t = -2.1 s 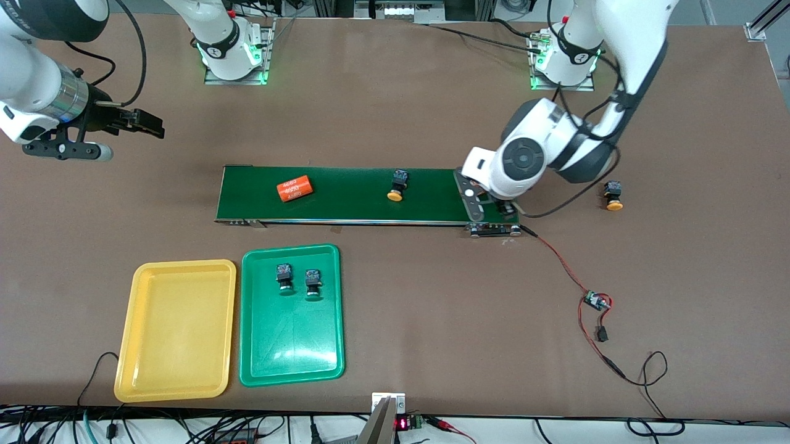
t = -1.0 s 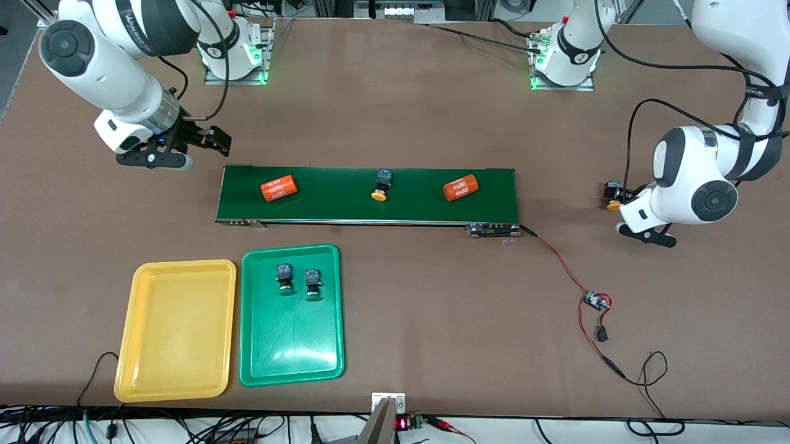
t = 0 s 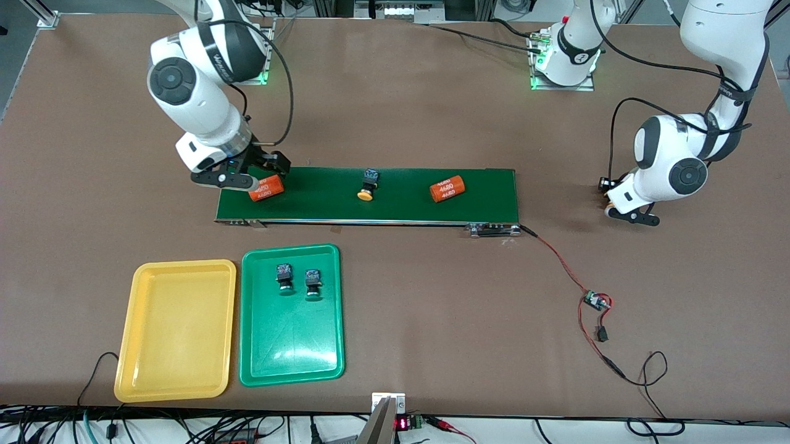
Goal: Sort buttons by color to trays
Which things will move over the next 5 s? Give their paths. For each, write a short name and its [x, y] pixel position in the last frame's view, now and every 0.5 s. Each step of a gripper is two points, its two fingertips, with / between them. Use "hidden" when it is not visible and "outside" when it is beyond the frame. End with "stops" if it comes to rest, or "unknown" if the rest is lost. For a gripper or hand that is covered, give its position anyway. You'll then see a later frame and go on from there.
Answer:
orange cylinder: [265, 187] [258, 187] [251, 187] [243, 187] [237, 187] [230, 186] [223, 186] [207, 193] [190, 211] [184, 226] [185, 231]
orange cylinder: [447, 189] [440, 190] [434, 190] [427, 191] [420, 191] [413, 191] [406, 191] [399, 191] [392, 191] [385, 191] [378, 191]
yellow-capped push button: [368, 185] [361, 185] [354, 185] [347, 185] [340, 185] [333, 185] [325, 185] [319, 185] [311, 190] [265, 212] [190, 240]
yellow-capped push button: [612, 196] hidden hidden hidden hidden [469, 187] [464, 187] [457, 187] [450, 187] [442, 187] [435, 187]
robot's left gripper: [603, 189]/[619, 192] [599, 193]/[613, 196] [523, 193]/[537, 195] [476, 184]/[490, 185] [467, 179]/[488, 180] [477, 189]/[511, 190] [559, 201]/[600, 202] [639, 166]/[690, 168] [640, 163]/[691, 165] [640, 160]/[690, 162] [635, 158]/[685, 161]
robot's right gripper: [247, 172]/[282, 176] [273, 177]/[307, 183] [289, 178]/[322, 186] [297, 174]/[331, 177] [299, 173]/[332, 175] [303, 172]/[336, 174] [304, 174]/[337, 176] [308, 178]/[333, 179] [312, 181]/[326, 182] [266, 204]/[283, 205] [183, 232]/[200, 230]

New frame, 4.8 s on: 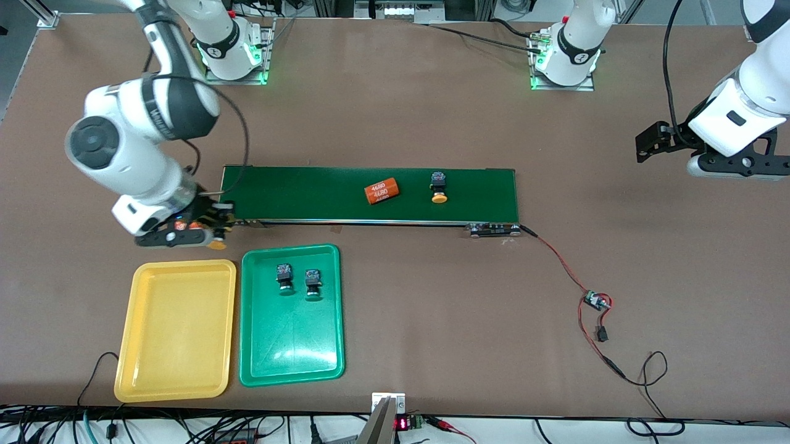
orange cylinder: [381, 191] [373, 190] [367, 190] [360, 190] [353, 190] [345, 190] [338, 190] [331, 190] [323, 190] [316, 190] [309, 190]
yellow-capped push button: [217, 233] [155, 252] [144, 290] [152, 299] [163, 300] stops
yellow-capped push button: [438, 187] [431, 187] [424, 187] [417, 187] [409, 187] [403, 187] [396, 186] [388, 186] [381, 186] [373, 186] [366, 186]
robot's right gripper: [211, 225]/[228, 224] [147, 248]/[164, 245] [139, 288]/[156, 283] [145, 296]/[161, 292] [140, 296]/[168, 290] [132, 288]/[169, 281] [120, 227]/[160, 225] [121, 152]/[163, 156] [140, 125]/[179, 129] [173, 142]/[210, 143] [226, 158]/[262, 160]

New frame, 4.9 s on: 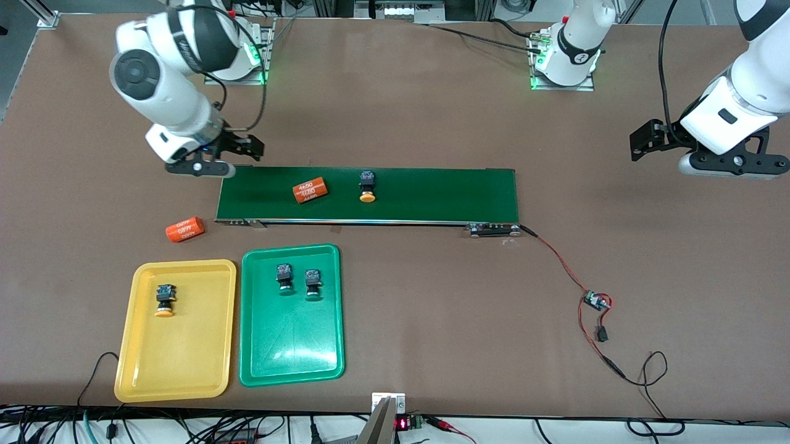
orange cylinder: [310, 190] [302, 190] [295, 190] [287, 190] [279, 190] [272, 191] [265, 193] [258, 195] [251, 196] [244, 197] [238, 197]
yellow-capped push button: [367, 186] [360, 186] [352, 186] [344, 186] [337, 186] [330, 187] [322, 191] [314, 196] [301, 203] [239, 240] [194, 271]
robot's right gripper: [220, 156]/[256, 158] [252, 171]/[287, 173] [276, 176]/[310, 177] [282, 178]/[316, 179] [300, 176]/[333, 179] [304, 180]/[337, 183] [307, 183]/[337, 186] [313, 187]/[327, 188] [289, 202]/[305, 203] [201, 243]/[218, 242] [188, 273]/[203, 273]

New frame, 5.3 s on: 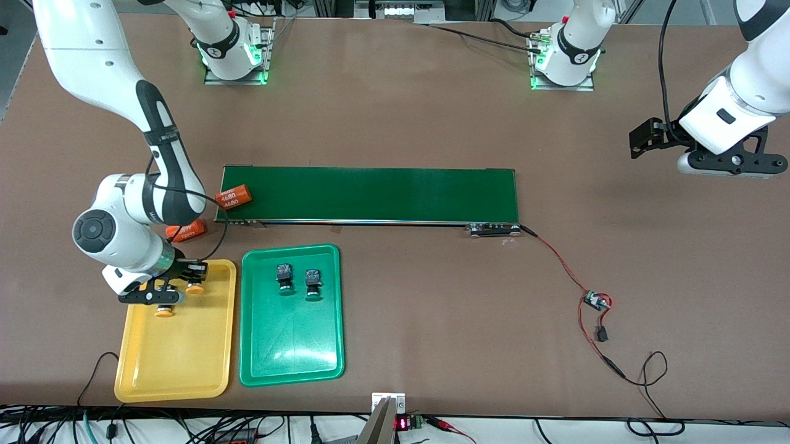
orange cylinder: [233, 197] [227, 200] [216, 203] [204, 207] [192, 205] [189, 196] [191, 189] stops
robot's right gripper: [187, 277]/[202, 277] [190, 282]/[207, 283] [175, 281]/[209, 282] [142, 236]/[181, 236] [85, 175]/[133, 177] [59, 167]/[107, 170] [46, 149]/[95, 152] [60, 149]/[108, 149] [62, 149]/[111, 148] [62, 149]/[111, 148] [70, 150]/[118, 147]

